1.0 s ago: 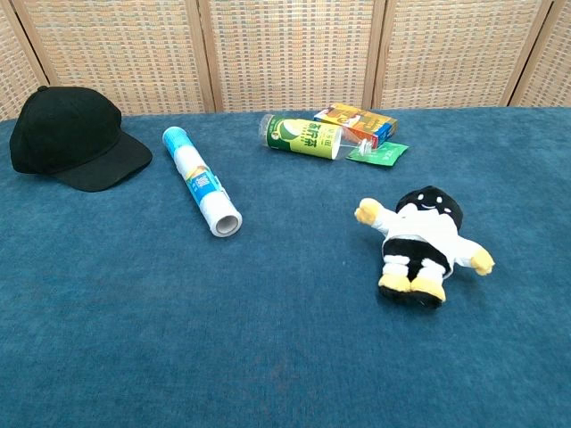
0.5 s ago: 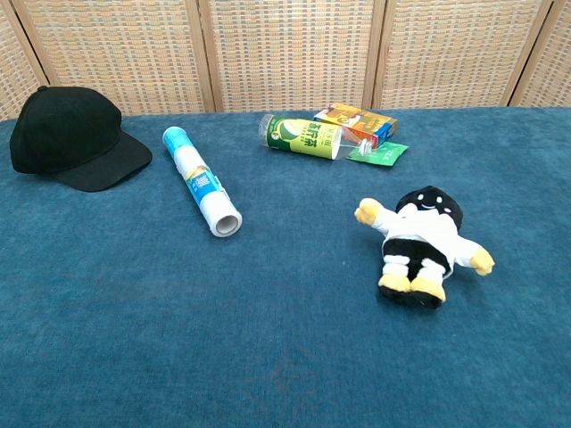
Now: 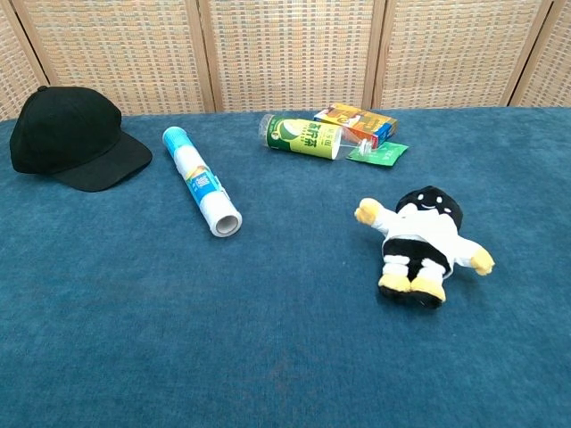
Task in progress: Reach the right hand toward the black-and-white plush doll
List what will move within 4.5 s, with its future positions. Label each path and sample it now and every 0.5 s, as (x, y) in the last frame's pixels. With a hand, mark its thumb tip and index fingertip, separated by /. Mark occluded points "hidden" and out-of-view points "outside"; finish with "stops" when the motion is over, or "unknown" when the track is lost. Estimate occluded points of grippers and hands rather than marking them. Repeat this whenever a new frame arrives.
right robot hand: outside outside outside outside (523, 250)/(498, 168) (469, 278)/(459, 209) (484, 271)/(475, 226) (479, 277)/(473, 232) (481, 277)/(479, 243) (472, 267)/(474, 241)

